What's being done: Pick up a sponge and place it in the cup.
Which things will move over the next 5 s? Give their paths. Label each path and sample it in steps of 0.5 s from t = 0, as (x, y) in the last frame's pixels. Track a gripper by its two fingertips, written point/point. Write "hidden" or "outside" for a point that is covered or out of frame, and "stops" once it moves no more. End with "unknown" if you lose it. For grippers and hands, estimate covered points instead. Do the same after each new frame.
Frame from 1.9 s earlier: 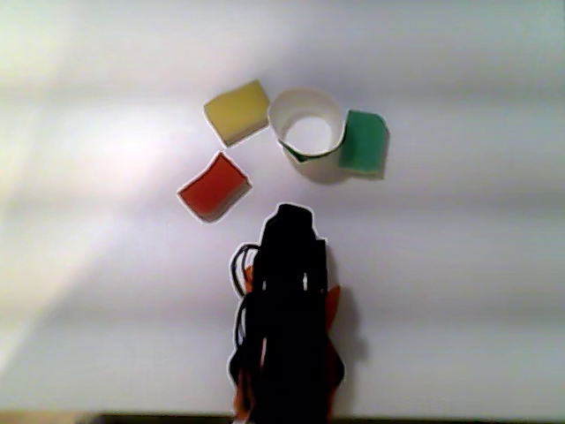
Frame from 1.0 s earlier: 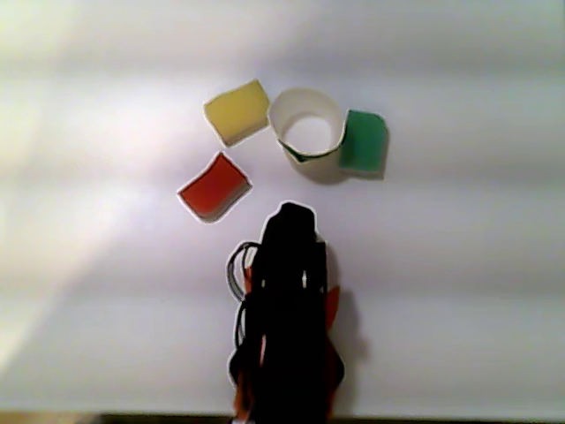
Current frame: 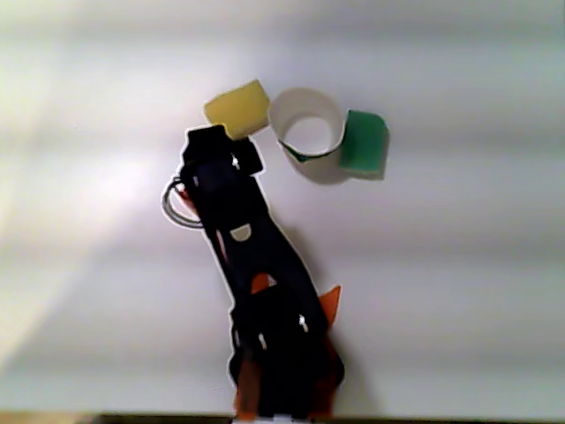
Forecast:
red sponge: (215, 186) hidden hidden (215, 186) hidden hidden (212, 159) (228, 120) (278, 99) (317, 107) (313, 111)
yellow sponge: (237, 112) (237, 112) (237, 112) (237, 112) (237, 112) (237, 112) (241, 108) (246, 102) stops
black robot gripper: (215, 164)/(222, 178) (196, 155)/(220, 193) (200, 154)/(222, 198) (202, 160)/(222, 202) (208, 177)/(220, 201) (208, 173)/(216, 189) (207, 152)/(214, 166) (223, 113)/(230, 126) (272, 92)/(277, 105) (308, 96)/(312, 112) (304, 97)/(308, 120)

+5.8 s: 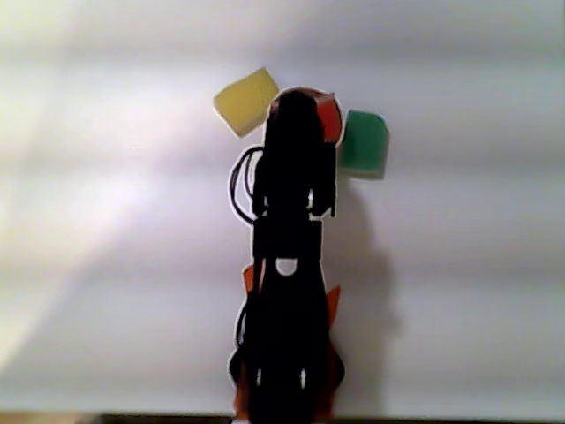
black robot gripper: (298, 98)/(302, 132) (292, 166)/(295, 188) (295, 183)/(296, 200) (297, 200)/(297, 213) (299, 217)/(298, 225) stops

